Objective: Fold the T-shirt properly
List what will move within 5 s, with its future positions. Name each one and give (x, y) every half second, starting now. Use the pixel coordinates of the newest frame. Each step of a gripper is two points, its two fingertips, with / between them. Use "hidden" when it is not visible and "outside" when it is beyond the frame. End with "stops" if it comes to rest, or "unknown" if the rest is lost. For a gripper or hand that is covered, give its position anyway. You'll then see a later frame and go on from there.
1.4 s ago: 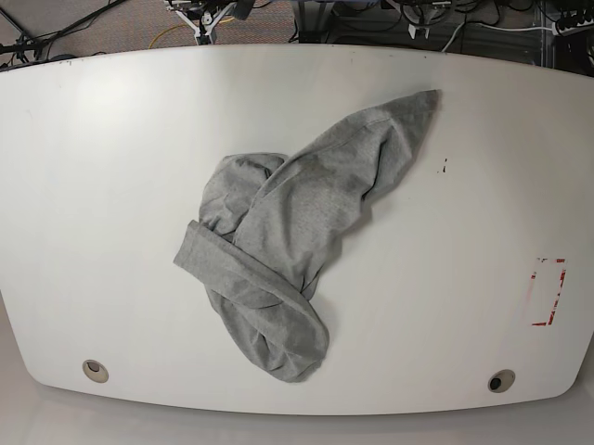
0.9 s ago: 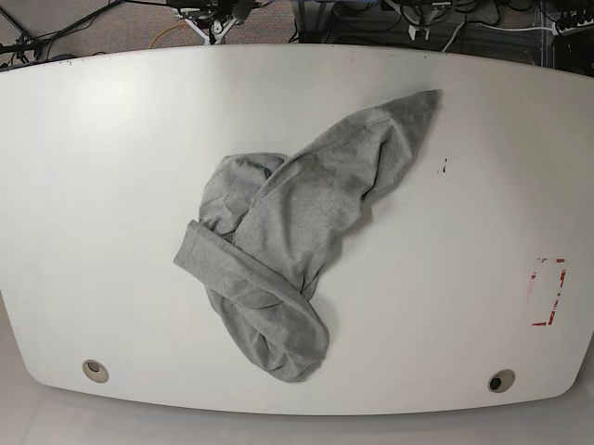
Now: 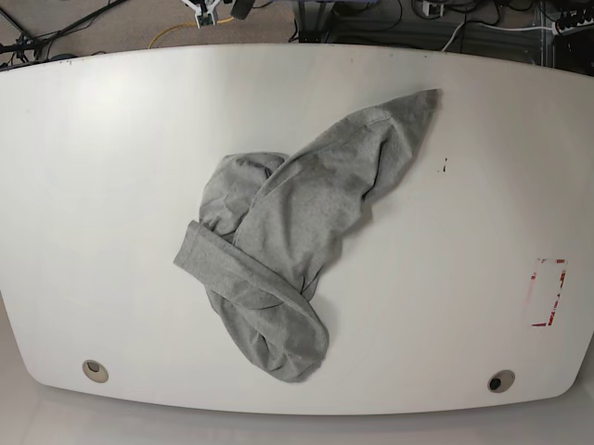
robot's left gripper: outside (468, 4)/outside (485, 20)/(455, 12) (480, 54)/(447, 42) (482, 85)/(443, 73) (489, 94)/(450, 87) (483, 105)/(444, 95) (485, 111)/(447, 101) (486, 113)/(447, 103) (470, 113)/(432, 103) (437, 121)/(400, 111)
robot's right gripper: outside/(212, 0) outside outside (166, 40)/(150, 39) (169, 122)/(147, 123) (189, 218)/(162, 226) (254, 265)/(231, 280) (282, 290)/(260, 303) (299, 284)/(286, 293) (284, 317)/(284, 317) (262, 325)/(262, 325)

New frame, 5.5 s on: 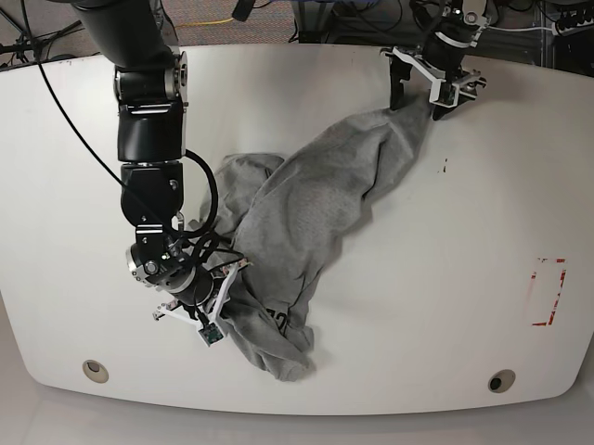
grey T-shirt: (293, 229) (289, 237) (298, 250) (351, 279) (364, 354) (333, 359) (343, 286) (344, 240) (349, 222) (350, 220) (346, 205)
robot's left gripper: (437, 123)/(401, 114) (422, 133)/(420, 133) (501, 196)/(499, 196) (582, 308)/(580, 308) outside outside (561, 236)/(559, 236) (537, 142)/(535, 141) (545, 115)/(543, 114) stops
robot's right gripper: (229, 316)/(229, 316) (222, 318)/(222, 318) (168, 365)/(167, 365) (116, 439)/(116, 439) outside outside (71, 323)/(70, 323) (104, 205)/(104, 205) (172, 172)/(129, 177) (211, 175)/(177, 176) (189, 160)/(188, 160)

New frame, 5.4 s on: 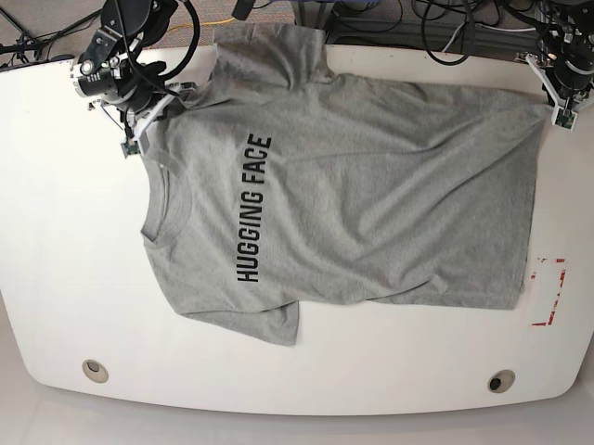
grey T-shirt: (341, 186) (334, 164) stops
robot's left gripper: (560, 112)/(559, 112) (550, 100)/(546, 99) (563, 109)/(531, 95) (583, 160)/(549, 153) (584, 223)/(549, 219) (579, 213)/(545, 210) (574, 233)/(543, 231) (546, 258)/(515, 261) (537, 259)/(503, 267) (493, 269)/(488, 270) (505, 270)/(503, 270)
robot's right gripper: (159, 113)/(157, 113) (146, 104)/(130, 105) (139, 113)/(108, 113) (133, 182)/(101, 183) (139, 248)/(111, 246) (156, 262)/(133, 255) (181, 267)/(159, 261) (177, 260)/(176, 260) (176, 260)/(175, 260) (175, 260)/(173, 260) (152, 261)/(150, 261)

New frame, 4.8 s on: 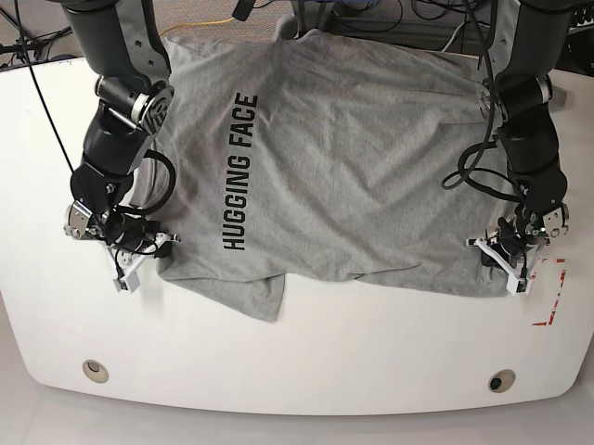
grey T-shirt: (334, 164) (335, 170) (336, 251) (342, 383) (313, 391) (298, 263) (303, 224) (310, 203) (317, 189) stops
robot's left gripper: (492, 270)/(490, 270) (507, 298)/(505, 298) (529, 365)/(528, 365) outside (577, 407)/(576, 407) (523, 268)/(521, 267) (516, 198)/(515, 197) (519, 158)/(518, 157) (545, 141)/(514, 127) (556, 175)/(523, 164) (533, 139)/(504, 129)
robot's right gripper: (166, 255)/(164, 254) (147, 270)/(146, 270) (111, 360)/(110, 360) outside (36, 424)/(35, 424) (82, 251)/(80, 251) (96, 180)/(94, 180) (114, 135)/(109, 137) (118, 100)/(86, 104) (112, 122)/(81, 123) (151, 117)/(123, 117)

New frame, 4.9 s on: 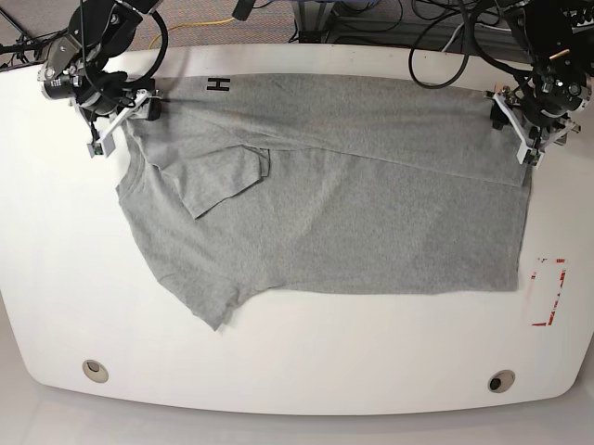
grey T-shirt: (317, 188) (316, 170) (321, 159) (325, 157) (325, 157) (325, 157) (325, 157) (325, 157) (325, 159) (325, 165) (322, 180)
robot's left gripper: (530, 145)/(500, 135) (542, 131)/(513, 119) (564, 127)/(533, 116) (578, 175)/(545, 168) (581, 178)/(548, 174) (582, 199)/(549, 195) (567, 246)/(539, 255) (548, 248)/(516, 258) (521, 263)/(494, 270) (504, 268)/(502, 268) (521, 290)/(519, 290)
robot's right gripper: (152, 119)/(124, 119) (141, 93)/(114, 93) (130, 101)/(100, 103) (113, 184)/(83, 187) (145, 251)/(120, 250) (188, 260)/(165, 258) (190, 259)/(187, 259) (189, 259)/(186, 259) (188, 260)/(185, 259) (177, 272)/(176, 272) (139, 286)/(138, 286)

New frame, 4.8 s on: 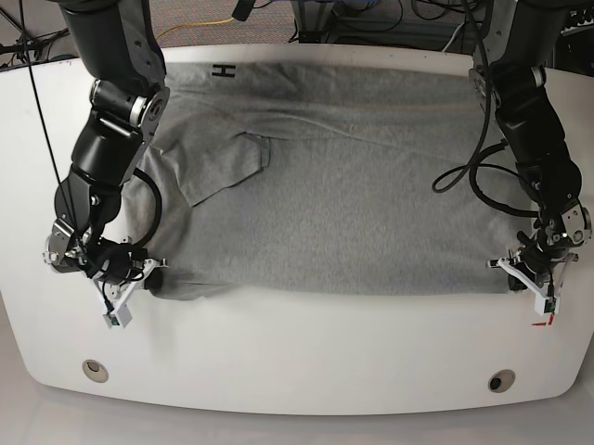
grey T-shirt: (326, 182) (317, 178) (318, 146) (318, 140) (317, 134) (316, 128) stops
robot's left gripper: (522, 294)/(520, 294) (523, 266)/(521, 266) (531, 201)/(529, 200) (528, 162)/(521, 160) (549, 201)/(518, 188) (518, 194)/(488, 180) (515, 172)/(486, 159) (512, 172)/(483, 160) (511, 176)/(483, 164) (507, 189)/(477, 177) (556, 181)/(518, 179)
robot's right gripper: (156, 285)/(156, 285) (124, 250)/(124, 251) (130, 192)/(129, 193) (148, 144)/(127, 150) (157, 186)/(119, 194) (193, 202)/(160, 211) (194, 206)/(192, 207) (161, 182)/(161, 182) (151, 153)/(150, 153) (145, 154)/(108, 159) (185, 131)/(168, 133)

